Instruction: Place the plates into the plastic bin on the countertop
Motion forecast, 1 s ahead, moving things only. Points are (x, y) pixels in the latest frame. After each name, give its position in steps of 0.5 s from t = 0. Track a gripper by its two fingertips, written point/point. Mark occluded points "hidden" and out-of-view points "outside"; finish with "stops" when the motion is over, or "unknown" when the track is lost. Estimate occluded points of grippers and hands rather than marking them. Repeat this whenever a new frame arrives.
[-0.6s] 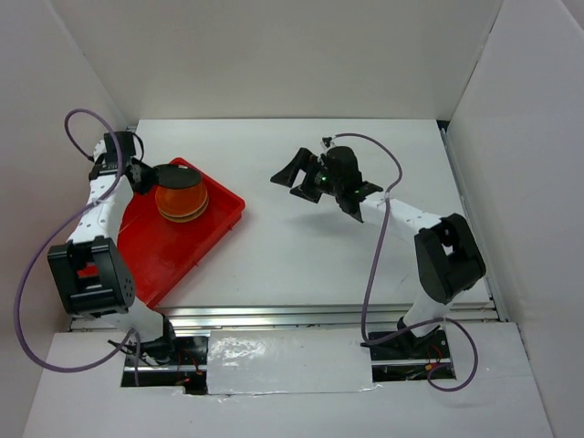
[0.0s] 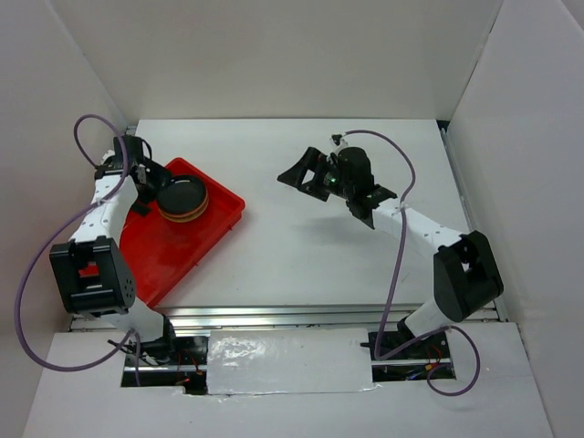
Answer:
robot's left gripper: (150, 208)/(167, 183) (125, 189)/(154, 168) (112, 234)/(146, 215)
robot's right gripper: (279, 177)/(298, 187) (316, 176)/(348, 180) (393, 201)/(428, 206)

